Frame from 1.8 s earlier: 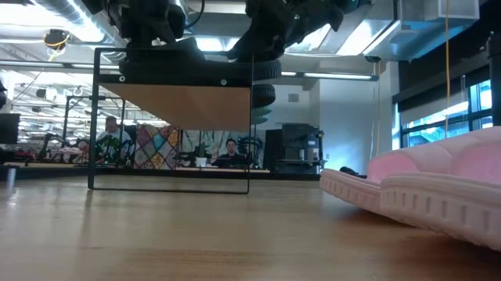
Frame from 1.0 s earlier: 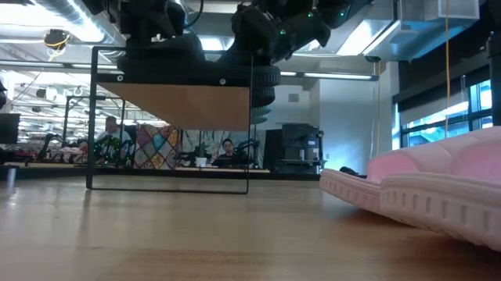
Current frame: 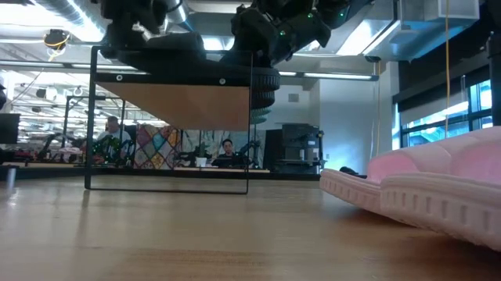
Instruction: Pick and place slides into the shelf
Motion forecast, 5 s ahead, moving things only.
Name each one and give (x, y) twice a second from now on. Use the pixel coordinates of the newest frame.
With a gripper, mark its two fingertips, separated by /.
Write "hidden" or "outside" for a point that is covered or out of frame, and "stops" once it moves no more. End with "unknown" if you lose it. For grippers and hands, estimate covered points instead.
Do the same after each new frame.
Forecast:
robot's left gripper: (150, 52)/(156, 35) (150, 78)/(156, 63) (147, 82)/(153, 68) (149, 52)/(154, 37) (163, 31)/(164, 13) (171, 18)/(170, 3) (171, 21)/(169, 9) stops
robot's right gripper: (215, 82)/(219, 96) (216, 83)/(219, 96) (216, 85)/(220, 97) (214, 80)/(218, 94) (221, 51)/(225, 67) outside/(266, 13) outside/(310, 10) outside/(322, 36) (333, 7)/(349, 60) outside/(420, 48) (417, 33)/(460, 82)

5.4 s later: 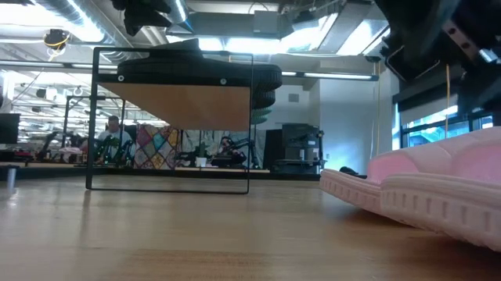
pink slide sandal: (419, 179) (419, 179) (409, 178) (408, 168) (404, 136) (369, 147) (332, 159) (304, 168) (290, 173) stops
robot's right gripper: (416, 66)/(463, 113) (418, 96)/(466, 145) (406, 122)/(441, 160) (396, 132)/(397, 133) (380, 108)/(381, 108) (348, 134)/(348, 134) (322, 144)/(322, 144) (285, 151)/(285, 151) (276, 159)/(276, 159) (273, 154)/(279, 163) (272, 148)/(280, 162)

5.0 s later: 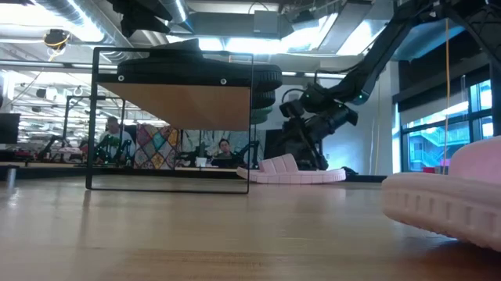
pink slide sandal: (290, 172) (284, 156) (294, 167) (294, 172) stops
robot's right gripper: (272, 148)/(280, 162) (273, 120)/(279, 132) (286, 139)/(295, 149) (302, 150)/(312, 158) (329, 137)/(338, 143) stops

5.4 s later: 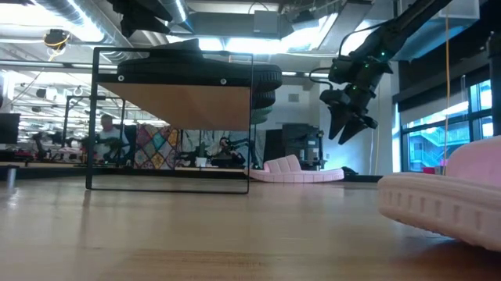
pink slide sandal: (294, 172) (294, 172) (294, 172) (294, 172) (294, 172) (292, 172) (277, 171) (253, 171) (245, 171) stops
robot's right gripper: (330, 139)/(339, 143) (342, 144)/(353, 148) (333, 141)/(345, 145) (347, 148)/(360, 150) (351, 170)/(365, 171) (343, 170)/(357, 171) (330, 177)/(343, 178) (304, 170)/(317, 173) (296, 165)/(308, 170) (300, 164)/(313, 168) (300, 172)/(313, 175)

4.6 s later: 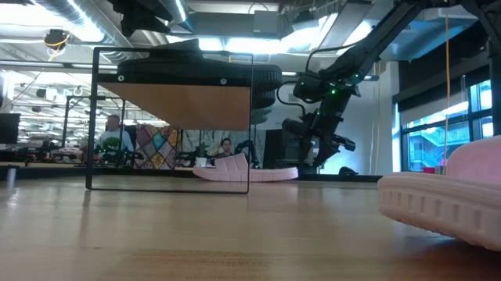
pink slide sandal: (243, 171) (241, 171) (229, 170) (225, 170) stops
pink slide sandal: (453, 196) (453, 196) (453, 196) (453, 196) (453, 196) (453, 196) (453, 196) (453, 196) (453, 196) (453, 196) (448, 185)
robot's right gripper: (300, 164)/(312, 167) (299, 174)/(312, 176) (285, 172)/(298, 177) (280, 167)/(292, 172) (309, 123)/(322, 129) (367, 35)/(382, 54) outside outside outside outside outside

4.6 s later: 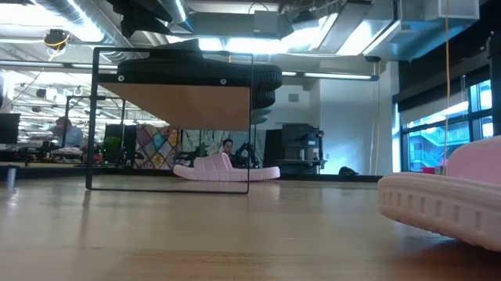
pink slide sandal: (453, 196) (446, 183) (446, 184) (442, 184) (430, 155) (409, 150) (373, 148) (335, 155) (297, 165) (256, 167) (231, 168)
robot's right gripper: outside outside outside outside outside outside (457, 135)/(460, 136) (406, 156)/(408, 157) (353, 174)/(354, 175) (318, 174)/(320, 175) (291, 177)/(292, 178)

